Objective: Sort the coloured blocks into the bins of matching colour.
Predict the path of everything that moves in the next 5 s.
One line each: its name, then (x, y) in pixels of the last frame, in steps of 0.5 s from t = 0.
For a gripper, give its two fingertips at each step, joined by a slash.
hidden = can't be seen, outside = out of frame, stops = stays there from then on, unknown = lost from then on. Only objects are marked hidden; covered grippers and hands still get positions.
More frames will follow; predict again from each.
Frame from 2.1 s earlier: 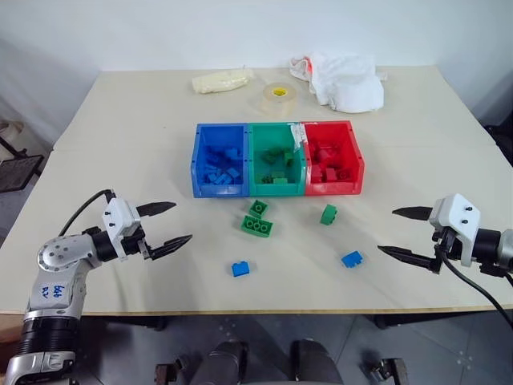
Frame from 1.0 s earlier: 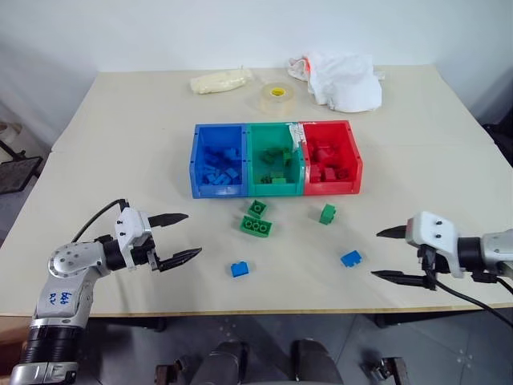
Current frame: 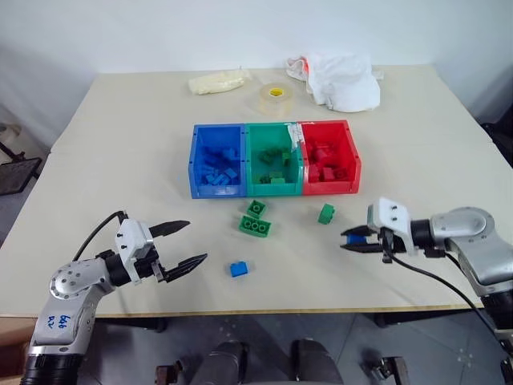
small blue block: (356, 238) (316, 185) (228, 147) (204, 179) (208, 178) (212, 178) (215, 177) (214, 177) stops
small blue block: (238, 269) (240, 270) (230, 273) (227, 274) (229, 272) stops
small green block: (326, 213) (329, 215) (317, 213) hidden (316, 212) (319, 212) (321, 212) (318, 202) (313, 184) (268, 152) (267, 156)
long green block: (255, 226) (256, 228) (245, 229) (241, 229) (244, 228) stops
square green block: (256, 209) (258, 210) (246, 211) (242, 211) (245, 210) stops
left gripper: (191, 222)/(208, 254) (192, 213)/(210, 245) (199, 206)/(216, 237) (199, 201)/(218, 233) (199, 201)/(216, 233) (198, 201)/(214, 233) (199, 201)/(214, 233) (200, 204)/(215, 238) (200, 210)/(215, 245) (210, 215)/(221, 253) (208, 217)/(219, 254)
right gripper: (341, 233)/(340, 246) (305, 180)/(303, 194) (218, 138)/(212, 150) (201, 115)/(187, 142) (255, 145)/(242, 174) (318, 183)/(304, 212) (341, 202)/(328, 231) (323, 193)/(310, 216) (312, 179)/(301, 194) (269, 128)/(248, 156) (293, 160)/(281, 198)

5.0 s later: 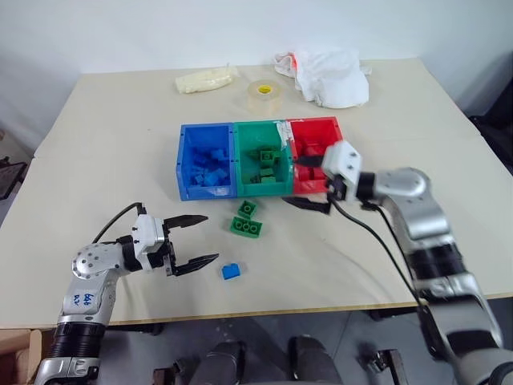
small blue block: (211, 178) (212, 178) (214, 178) (216, 177) (218, 177) (220, 177) hidden (219, 176) stops
small blue block: (231, 271) (232, 271) (233, 271) (234, 270) (235, 269) (236, 247) (227, 180) (227, 173) (232, 175) stops
left gripper: (208, 217)/(219, 254) (210, 227)/(221, 264) (213, 239)/(224, 278) (216, 250)/(228, 292) (234, 250)/(244, 282) (236, 241)/(241, 253) (228, 171)/(238, 186) (219, 145)/(240, 174) (211, 191)/(224, 226) (213, 215)/(222, 254) (235, 216)/(241, 253)
right gripper: (293, 160)/(281, 198) (312, 191)/(306, 230) (317, 205)/(315, 243) (323, 218)/(325, 257) (326, 214)/(325, 253) (331, 207)/(327, 245) (348, 184)/(335, 222) (352, 179)/(337, 215) (350, 181)/(336, 217) (348, 182)/(336, 219) (352, 187)/(338, 224)

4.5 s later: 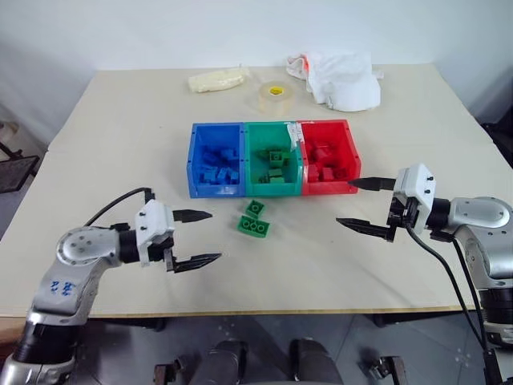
long green block: (253, 226) (253, 226) (254, 227) (261, 232) (272, 229) (272, 229) (272, 229) (273, 230) (276, 231) (273, 186) (264, 162)
left gripper: (213, 215)/(222, 254) (235, 216)/(241, 253) (253, 219)/(256, 252) (258, 227)/(260, 246) (260, 227)/(262, 235) (263, 210)/(264, 233) (276, 213)/(276, 248) (281, 219)/(281, 251) (279, 222)/(282, 241) (276, 165)/(290, 189) (259, 142)/(274, 174)
right gripper: (348, 182)/(336, 219) (352, 187)/(338, 224) (356, 191)/(340, 227) (357, 190)/(340, 225) (357, 188)/(340, 223) (357, 193)/(342, 229) (361, 213)/(349, 251) (363, 228)/(352, 267) (366, 224)/(354, 261) (371, 216)/(357, 252) (371, 208)/(356, 243)

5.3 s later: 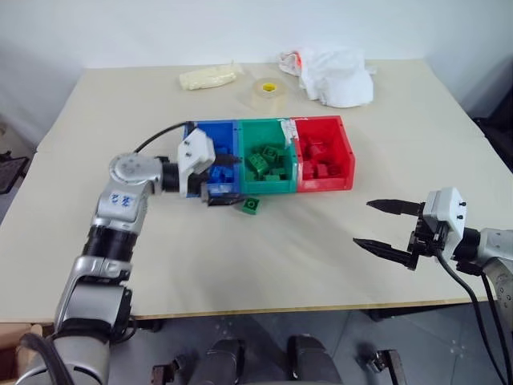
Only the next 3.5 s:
square green block: (250, 206) (255, 205) (257, 205) (256, 205) (259, 206) (263, 197) (271, 153) (271, 156)
left gripper: (242, 160)/(248, 197) (190, 229)/(197, 265) (226, 205)/(237, 239) (251, 195)/(269, 223) (259, 196)/(275, 219) (263, 188)/(276, 200) (269, 140)/(289, 155) (264, 128)/(290, 154)

